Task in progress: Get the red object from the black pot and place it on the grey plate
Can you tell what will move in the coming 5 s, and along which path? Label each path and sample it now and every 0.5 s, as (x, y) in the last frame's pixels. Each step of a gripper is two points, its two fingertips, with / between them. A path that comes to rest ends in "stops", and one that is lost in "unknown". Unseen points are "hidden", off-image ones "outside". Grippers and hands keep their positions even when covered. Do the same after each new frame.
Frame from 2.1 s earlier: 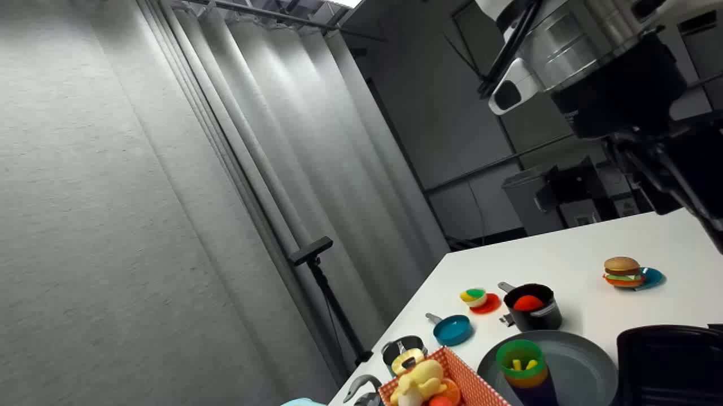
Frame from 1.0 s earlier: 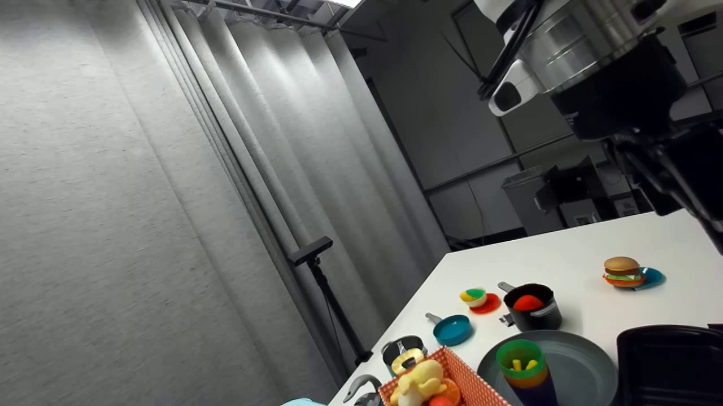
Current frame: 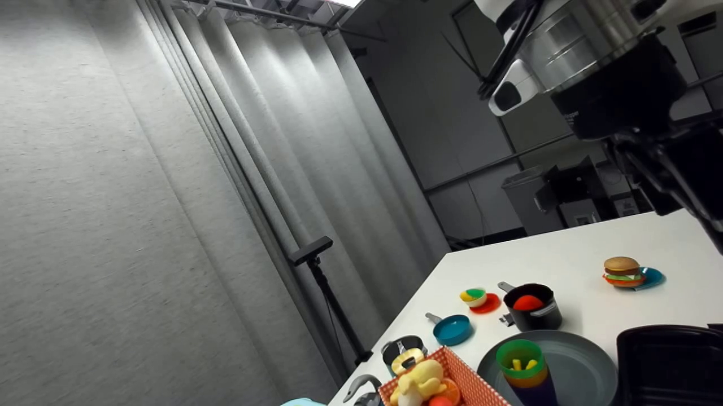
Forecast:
gripper: (673, 212)/outside (673, 212)/outside (673, 212)/outside (674, 212)/outside (672, 221)/outside (621, 241)/(645, 285) (598, 248)/(599, 290) (599, 249)/(600, 292) (587, 259)/(584, 301) (556, 260)/(543, 296) (547, 255)/(527, 287)

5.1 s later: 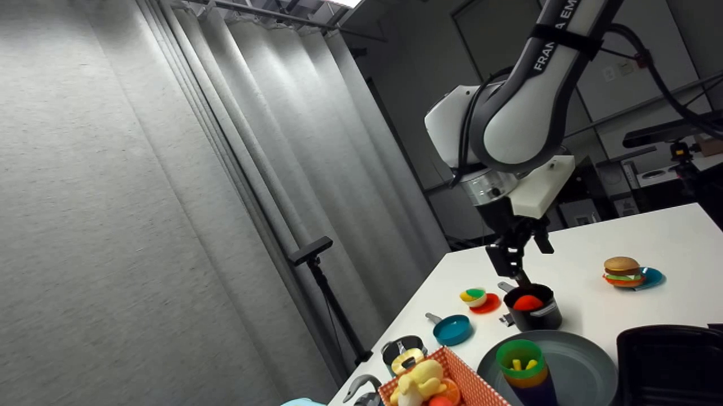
gripper: (546, 254)/(526, 286) (546, 252)/(524, 283) (550, 255)/(529, 286) (544, 246)/(520, 273) (539, 247)/(514, 273) (534, 254)/(510, 279) (528, 262)/(503, 285) (526, 264)/(502, 287) (529, 266)/(504, 289) (537, 266)/(513, 289) (541, 271)/(517, 295)

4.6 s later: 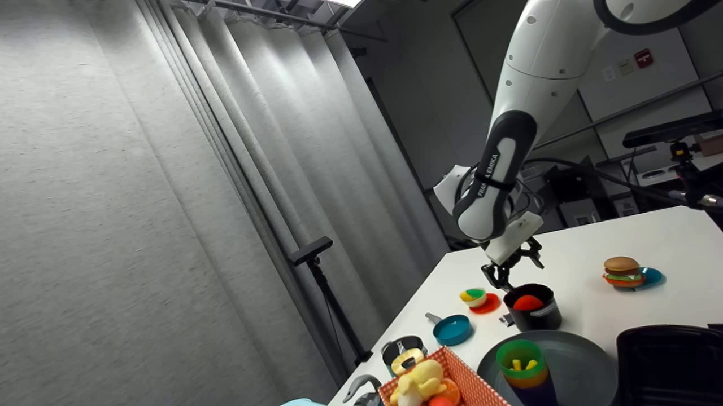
gripper: (539, 267)/(515, 290) (540, 271)/(517, 295) (534, 271)/(509, 292) (534, 280)/(507, 299) (537, 281)/(510, 300) (542, 280)/(514, 299) (536, 281)/(509, 299) (529, 281)/(504, 299) (525, 285)/(503, 301) (537, 293)/(514, 311) (544, 302)/(528, 314)

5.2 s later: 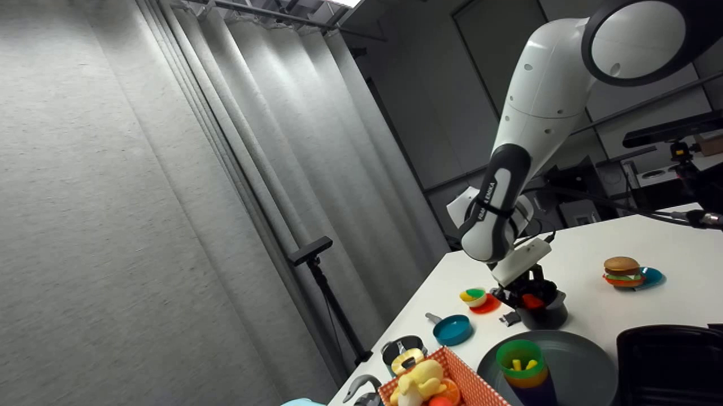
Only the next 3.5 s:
red plush strawberry: (535, 309) (532, 301) (516, 283) (509, 298) (527, 317) (552, 338) (556, 343) (556, 342)
gripper: (542, 304)/(531, 313) (536, 298)/(529, 304) (521, 277)/(514, 283) (501, 284)/(495, 291) (535, 315)/(529, 324) (552, 308)/(535, 334) (545, 291)/(522, 324) (544, 276)/(522, 311)

